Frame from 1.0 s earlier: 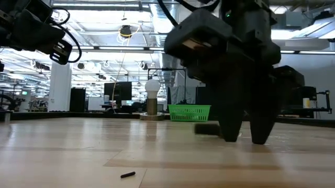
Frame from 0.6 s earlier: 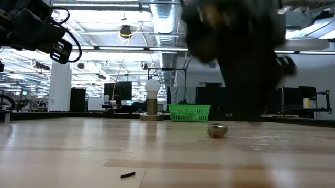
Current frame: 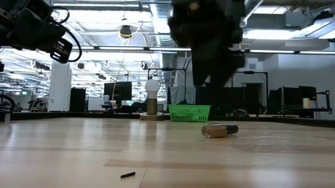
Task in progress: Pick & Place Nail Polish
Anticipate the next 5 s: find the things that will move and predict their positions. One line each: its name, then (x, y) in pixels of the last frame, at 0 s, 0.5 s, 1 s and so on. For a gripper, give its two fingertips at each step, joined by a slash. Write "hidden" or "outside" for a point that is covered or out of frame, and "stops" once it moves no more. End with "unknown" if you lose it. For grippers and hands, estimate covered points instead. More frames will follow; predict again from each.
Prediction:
nail polish bottle with black cap: (219, 131) (217, 130) (214, 130) (211, 130) (206, 129) (194, 107) (193, 70) hidden hidden hidden hidden
robot's left gripper: (63, 31)/(63, 31) (63, 32)/(63, 32) (63, 32)/(63, 32) (63, 33)/(63, 33) (63, 32)/(63, 32) (64, 31)/(64, 31) (64, 29)/(64, 29) (68, 31)/(68, 31) (73, 33)/(73, 33) (74, 29)/(74, 29) (76, 23)/(76, 23)
robot's right gripper: (200, 88)/(214, 98) (223, 104)/(210, 107) (235, 133)/(221, 130) (232, 137)/(226, 135) (228, 134)/(226, 133) (212, 114)/(211, 115) (201, 74)/(202, 75) (210, 96)/(211, 96) (202, 100)/(204, 100) (199, 62)/(202, 64) (242, 4)/(242, 5)

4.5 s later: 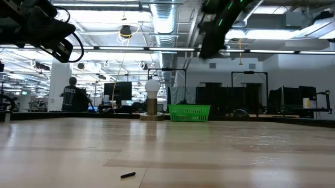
robot's left gripper: (74, 29)/(74, 29) (76, 23)/(76, 23) (76, 23)/(76, 23) (76, 22)/(76, 22) stops
robot's right gripper: (199, 62)/(202, 64) (242, 4)/(242, 5) (257, 35)/(257, 35) (257, 50)/(257, 50) stops

